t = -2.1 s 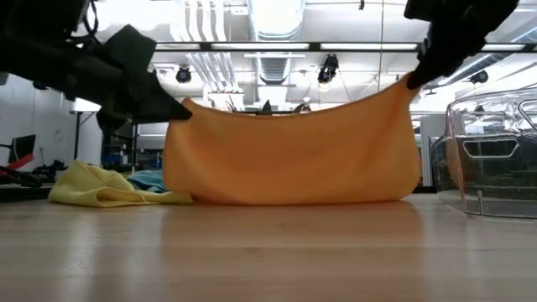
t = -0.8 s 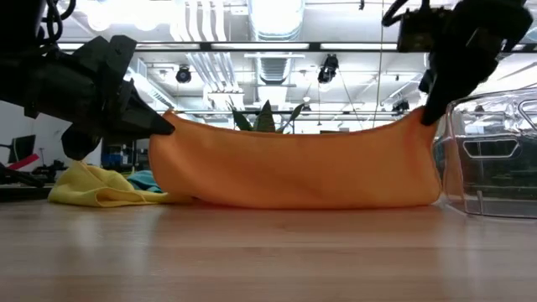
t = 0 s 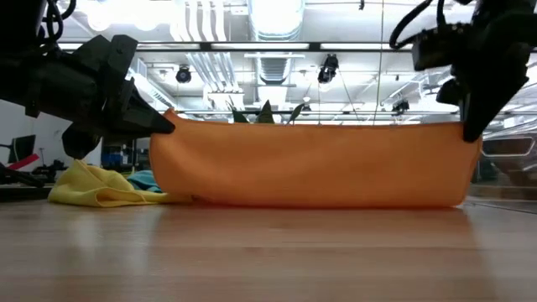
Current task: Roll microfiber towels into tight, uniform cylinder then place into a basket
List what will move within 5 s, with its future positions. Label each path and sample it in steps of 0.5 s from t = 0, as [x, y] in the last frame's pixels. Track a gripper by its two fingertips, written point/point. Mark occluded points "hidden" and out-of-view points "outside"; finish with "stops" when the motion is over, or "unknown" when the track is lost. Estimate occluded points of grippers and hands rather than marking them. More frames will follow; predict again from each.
orange microfiber towel: [312, 165] [298, 165] [295, 177] [296, 184] [297, 185] [295, 190] [294, 192] stops
robot's left gripper: [174, 129]/[174, 129] [181, 135]/[181, 135] [189, 151]/[189, 151] [195, 162]/[195, 162] [195, 164]/[195, 164] [196, 164]/[196, 164] [196, 162]/[196, 162] [194, 164]/[197, 163] [201, 125]/[214, 125] [204, 136]/[216, 136] [222, 144]/[233, 144]
robot's right gripper: [467, 139]/[467, 139] [415, 133]/[415, 133] [398, 149]/[398, 149] [398, 166]/[398, 166] [401, 173]/[401, 172] [398, 172]/[401, 169] [385, 137]/[391, 135] [384, 131]/[390, 129] [385, 134]/[390, 132] [383, 137]/[388, 136] [387, 165]/[392, 165]

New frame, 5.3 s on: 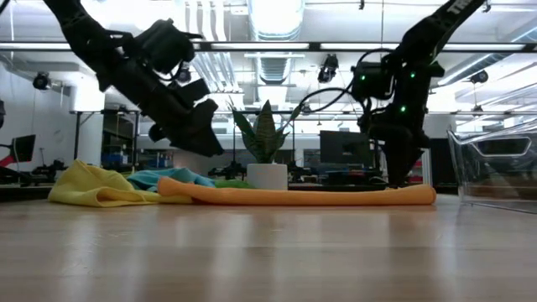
robot's right gripper: [392, 184]/[397, 184] [387, 191]/[392, 191] [387, 191]/[389, 191] [385, 192]/[388, 192] [387, 189]/[388, 189] [386, 189]/[391, 189] [388, 189]/[393, 190] [387, 189]/[393, 190] [383, 196]/[388, 197] [384, 190]/[387, 191] [385, 191]/[387, 191]

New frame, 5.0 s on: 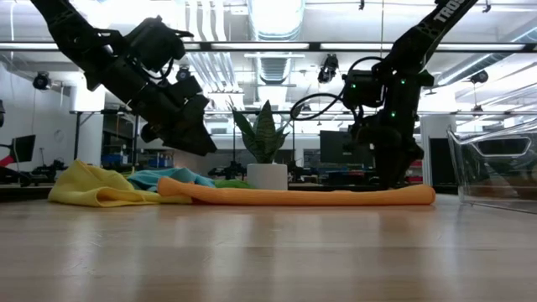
robot's left gripper: [207, 154]/[216, 152] [207, 153]/[216, 152] [203, 170]/[213, 171] [196, 176]/[206, 179] [195, 183]/[202, 184] [195, 186]/[201, 187] [190, 185]/[195, 186] [191, 186]/[196, 186] [192, 185]/[194, 186] [190, 186]/[193, 187] [198, 191]/[201, 192]
robot's right gripper: [385, 191]/[387, 191] [380, 175]/[380, 175] [379, 168]/[379, 168] [379, 170]/[379, 170] [379, 170]/[379, 170] [378, 170]/[378, 170] stops

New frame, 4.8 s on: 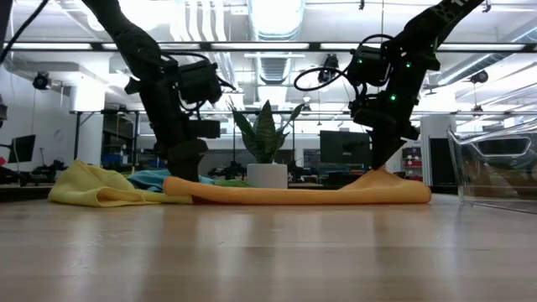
robot's left gripper: [194, 194]/[197, 195] [197, 185]/[200, 186] [193, 189]/[196, 191] [195, 189]/[196, 189] [207, 164]/[207, 164] [208, 166]/[208, 166] [206, 169]/[206, 169] [207, 150]/[213, 153] [206, 138]/[210, 137] [192, 171]/[186, 181] [177, 156]/[174, 164]
robot's right gripper: [375, 169]/[375, 169] [374, 169]/[374, 169] [373, 168]/[373, 168] [373, 168]/[373, 168] [375, 155]/[375, 155] [384, 165]/[385, 165] [383, 168]/[383, 168] [367, 152]/[372, 152] [363, 97]/[365, 101] [357, 83]/[358, 89] [355, 101]/[357, 106]

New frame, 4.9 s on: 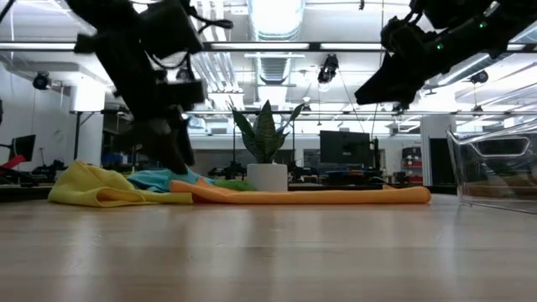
yellow microfiber towel: [105, 188] [101, 187] [102, 184] [128, 179] [143, 177] [143, 181] [137, 183] [120, 177] [147, 165] [142, 160] [139, 168]
blue microfiber towel: [169, 180] [169, 180] [172, 181] [182, 181] [188, 182] stops
robot's left gripper: [191, 163]/[185, 172] [114, 193]/[113, 193] [117, 193]/[117, 193] [158, 175]/[158, 175] [172, 153]/[172, 153] [190, 167]/[190, 167] [158, 201]/[158, 201] [144, 178]/[144, 178] [173, 133]/[173, 133] [157, 135]/[157, 135] [166, 167]/[166, 167]

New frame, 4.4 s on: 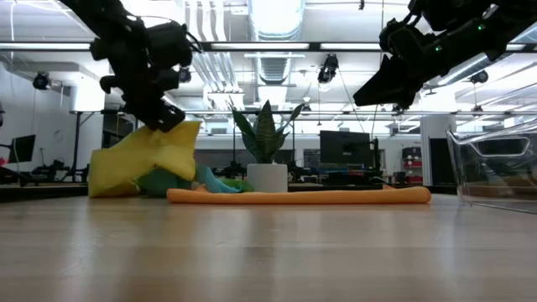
orange microfiber towel: [299, 196] [299, 196] [299, 196] [298, 196] [296, 197] [294, 197] [277, 201] [267, 204] [262, 205] [259, 205] [258, 206]
yellow microfiber towel: [143, 159] [140, 166] [137, 174] [135, 180] stops
robot's left gripper: [157, 129]/[157, 129] [161, 167]/[161, 167] [189, 133]/[196, 137] [218, 145]/[219, 145] [219, 191]/[219, 191] [206, 207]/[206, 207] [167, 209]/[167, 209] [142, 209]/[142, 209] [141, 205]/[141, 205] [145, 196]/[145, 196] [174, 131]/[174, 131]
robot's right gripper: [354, 99]/[355, 104] [354, 99]/[355, 104] [354, 101]/[356, 105] [356, 113]/[357, 116] [369, 184]/[369, 184] [369, 205]/[369, 205] [365, 208]/[365, 208] [361, 203]/[361, 203] [373, 205]/[373, 205] [368, 195]/[368, 195] [380, 167]/[380, 167]

